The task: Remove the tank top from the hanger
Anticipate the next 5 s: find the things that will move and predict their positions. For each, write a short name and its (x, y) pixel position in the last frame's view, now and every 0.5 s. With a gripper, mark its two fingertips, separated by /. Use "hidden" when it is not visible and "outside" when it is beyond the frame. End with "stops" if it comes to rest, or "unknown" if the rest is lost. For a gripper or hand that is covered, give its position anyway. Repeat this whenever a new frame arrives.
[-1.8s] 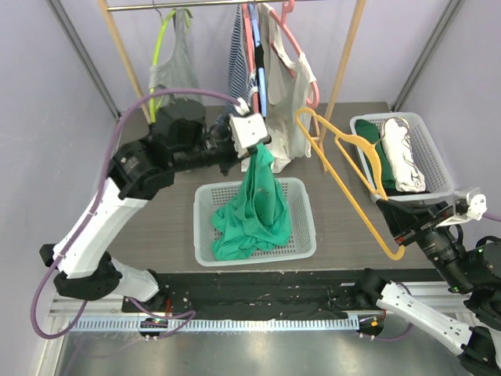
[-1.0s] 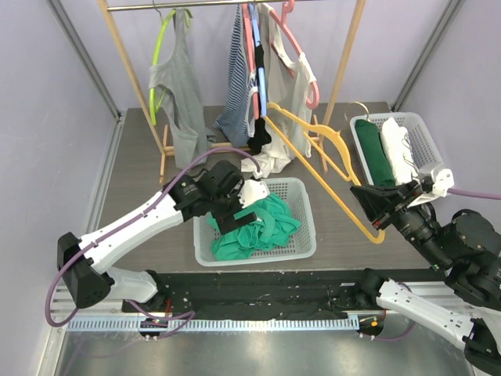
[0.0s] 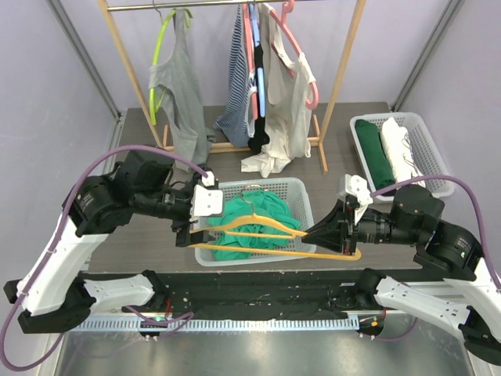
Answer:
yellow hanger: (270, 237) (274, 232) (278, 227) (281, 226) (281, 223) (245, 186) (191, 149) (167, 136) (183, 146) (203, 173) (157, 138)
robot's left gripper: (217, 200)/(215, 239) (219, 209)/(216, 237) (225, 212)/(223, 227) (222, 215)/(220, 225) (220, 219)/(219, 220) (197, 189)/(197, 190) (143, 173)/(144, 174) (96, 160)/(98, 161) (130, 184)/(131, 185) (163, 198)/(164, 199) (114, 189)/(115, 191)
robot's right gripper: (301, 236)/(301, 234) (306, 231)/(306, 229) (315, 229)/(315, 227) (319, 225)/(319, 223) (321, 221)/(322, 220) (326, 180)/(341, 168) (344, 164)/(366, 153) (343, 165)/(365, 154) (338, 168)/(359, 157) (341, 169)/(362, 158) (342, 171)/(362, 160)

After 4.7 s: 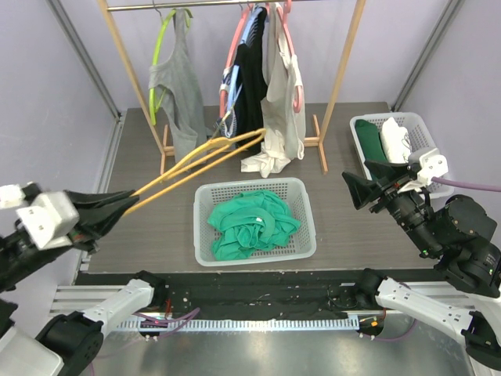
yellow hanger: (196, 166) (118, 111) (89, 85) (120, 85) (143, 75) (152, 65) (169, 52) (158, 47) (151, 54) (146, 61) (132, 65)
grey tank top: (182, 102) (182, 102) (182, 102) (182, 102) (182, 102) (186, 101) (203, 96) (197, 94) stops
lime green hanger: (168, 61) (168, 61) (168, 61) (168, 60) (168, 60) (169, 60) (194, 55) (187, 55) (185, 55) (188, 56) (189, 58)
robot's left gripper: (140, 191)/(141, 192) (69, 143)/(71, 144) (61, 115)/(63, 116) (111, 107)/(112, 107) (121, 91)/(122, 91) (140, 73)/(142, 73) (151, 60)/(152, 60) (127, 53)/(128, 53) (122, 64)/(123, 64) (115, 68)/(116, 68) (94, 77)/(117, 72)
robot's right gripper: (342, 170)/(362, 160) (343, 171)/(363, 160) (344, 171)/(364, 161) (348, 175)/(368, 165) (346, 175)/(364, 165) (346, 178)/(364, 169) (345, 180)/(362, 171) stops

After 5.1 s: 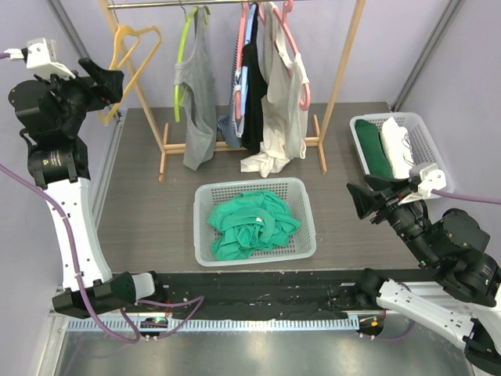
yellow hanger: (130, 66) (131, 61) (131, 56) (133, 55) (133, 55) (132, 55) (133, 55) stops
grey tank top: (198, 97) (198, 97) (198, 97) (198, 97) (199, 96) (198, 93) (196, 90) (193, 107) (189, 80) (193, 94) (216, 113)
lime green hanger: (189, 58) (189, 58) (189, 58) (189, 58) (190, 55) (188, 52) (182, 49) (183, 73) (175, 41) (179, 25) (204, 41)
robot's left gripper: (92, 78)/(119, 72) (96, 74)/(127, 67) (150, 56)/(183, 60) (163, 66)/(194, 71) (182, 75)/(189, 76) (184, 71)/(187, 72) (171, 50)/(175, 51) (172, 84)/(176, 85) (148, 50)/(152, 52) (121, 36)/(126, 40) (95, 49)/(100, 55)
robot's right gripper: (347, 182)/(363, 174) (314, 168)/(330, 159) (291, 165)/(306, 157) (291, 168)/(305, 160) (295, 168)/(310, 161) (299, 171)/(314, 164) (303, 172)/(316, 166) (307, 173)/(320, 167) (308, 173)/(320, 167) (304, 176)/(315, 170) (260, 203)/(274, 185)

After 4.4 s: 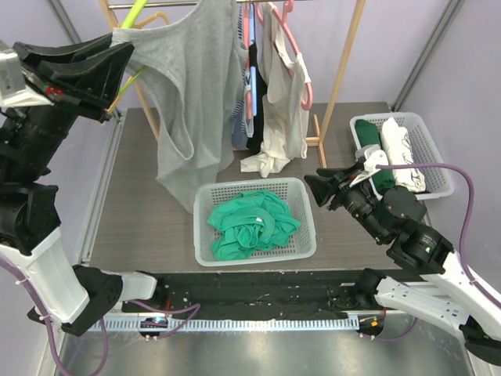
grey tank top: (190, 92) (213, 111) (237, 129) (239, 163) (242, 191) (244, 206) (244, 205) (244, 203) (245, 203) (247, 201) (250, 199)
lime green hanger: (176, 23) (201, 40) (226, 56) (237, 102) (240, 145) (241, 170) (241, 167) (241, 164) (241, 165) (240, 167) (239, 169)
robot's left gripper: (123, 37)/(128, 40) (96, 46)/(101, 52) (133, 75)/(136, 81) (189, 110)/(192, 113) (198, 158)/(200, 161) (204, 166)/(206, 169) (204, 163)/(205, 166) (202, 162)/(204, 165) (202, 162)/(204, 165) (202, 166)/(203, 169) (200, 167)/(202, 170)
robot's right gripper: (304, 175)/(316, 169) (262, 201)/(276, 184) (259, 194)/(274, 179) (278, 206)/(293, 194) (306, 186)/(325, 175) (296, 187)/(312, 176) (282, 183)/(295, 175) (275, 179)/(288, 174) (278, 174)/(287, 168) (285, 170)/(286, 170) (325, 155)/(325, 155)

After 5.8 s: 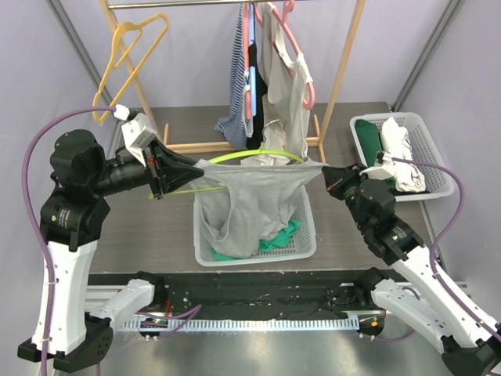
grey tank top: (250, 202) (250, 202) (250, 199) (248, 201) (247, 204) (247, 208) (247, 212) (248, 215) (252, 214) stops
lime green hanger: (238, 169) (237, 165) (234, 162) (234, 160) (236, 158) (238, 163) (240, 170) (243, 175) (242, 179) (237, 179) (240, 173)
robot's left gripper: (200, 166)/(202, 169) (201, 162)/(202, 165) (196, 157)/(198, 161) (189, 163)/(190, 167) (186, 175)/(187, 180) (201, 161)/(202, 164) (199, 175)/(200, 178) (200, 175)/(201, 179) (198, 167)/(200, 176) (203, 153)/(207, 179) (182, 159)/(188, 179)
robot's right gripper: (327, 169)/(327, 169) (317, 179)/(317, 179) (315, 182)/(316, 183) (340, 181)/(340, 181) (341, 191)/(341, 191) (340, 158)/(352, 157) (306, 158)/(319, 133) (296, 175)/(299, 149) (289, 168)/(289, 165) (280, 169)/(281, 166) (284, 166)/(285, 163)

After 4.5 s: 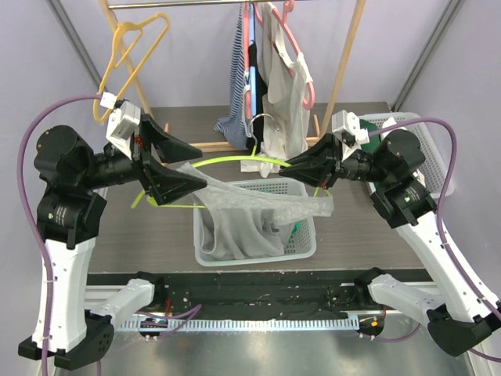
grey tank top: (250, 215) (251, 212) (251, 212) (251, 212) (250, 212) (246, 214) (240, 223) (238, 225) (241, 214) stops
lime green hanger: (236, 179) (240, 174) (241, 173) (241, 174) (238, 172) (231, 174) (217, 188) (218, 195) (226, 173) (230, 164) (229, 166)
robot's left gripper: (202, 153)/(207, 180) (184, 156)/(191, 180) (177, 173)/(180, 179) (179, 173)/(181, 177) (180, 170)/(182, 174) (191, 167)/(192, 169) (201, 170)/(201, 172) (183, 159)/(191, 176) (173, 176)/(178, 190) (175, 171)/(179, 180) (177, 164)/(181, 171)
robot's right gripper: (281, 169)/(281, 166) (284, 166)/(285, 163) (285, 167)/(286, 164) (284, 167)/(285, 164) (283, 168)/(284, 164) (276, 172)/(276, 169) (249, 184)/(250, 181) (251, 178)/(253, 174) (259, 159)/(261, 155) (258, 161)/(259, 158) (255, 165)/(257, 162)

